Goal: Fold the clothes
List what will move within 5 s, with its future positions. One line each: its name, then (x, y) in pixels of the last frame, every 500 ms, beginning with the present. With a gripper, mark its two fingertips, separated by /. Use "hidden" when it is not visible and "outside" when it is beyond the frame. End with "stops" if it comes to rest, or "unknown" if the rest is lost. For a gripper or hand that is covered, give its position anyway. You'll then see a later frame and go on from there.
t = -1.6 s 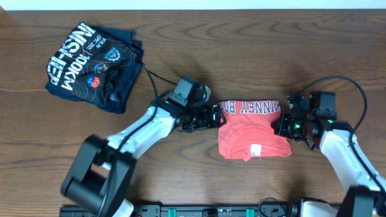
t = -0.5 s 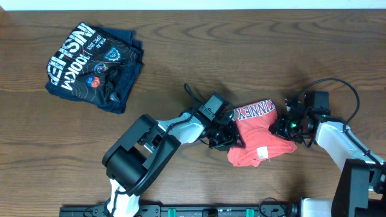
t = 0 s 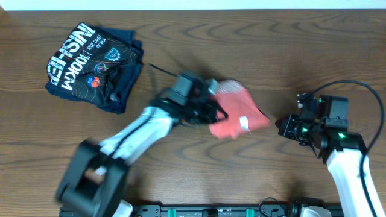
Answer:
red folded t-shirt: (235, 110) (182, 90) (130, 71) (88, 56) (88, 60) (89, 60) (86, 60) (82, 59) stops
robot's left gripper: (223, 112)/(225, 112) (152, 39)/(154, 39) (82, 26)/(84, 25) (83, 74)/(97, 66) (54, 77)/(75, 63) (77, 49)/(78, 49) (78, 60)/(79, 60) (61, 57)/(76, 51) (72, 87)/(101, 83) (69, 112)/(106, 107) (69, 112)/(106, 106)
robot's right gripper: (276, 121)/(276, 121) (278, 122)/(278, 122) (277, 126)/(277, 126) (277, 127)/(277, 127) (277, 126)/(277, 126) (277, 125)/(277, 125) (277, 128)/(277, 128) (276, 132)/(276, 132) (284, 95)/(287, 95) (273, 92)/(302, 88) (271, 103)/(299, 101)

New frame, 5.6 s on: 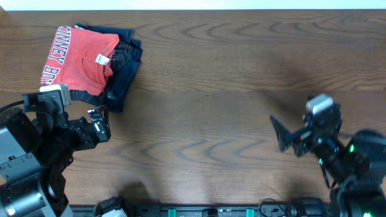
robot's left gripper: (69, 112)/(106, 106) (68, 112)/(106, 106) (68, 112)/(106, 106) (68, 112)/(106, 106) (68, 112)/(106, 106) (71, 111)/(108, 107) (73, 111)/(111, 107) (79, 92)/(119, 96) (92, 111)/(130, 116) (108, 119)/(142, 125) (116, 118)/(148, 124)
robot's right gripper: (271, 118)/(305, 100) (261, 140)/(291, 124) stops

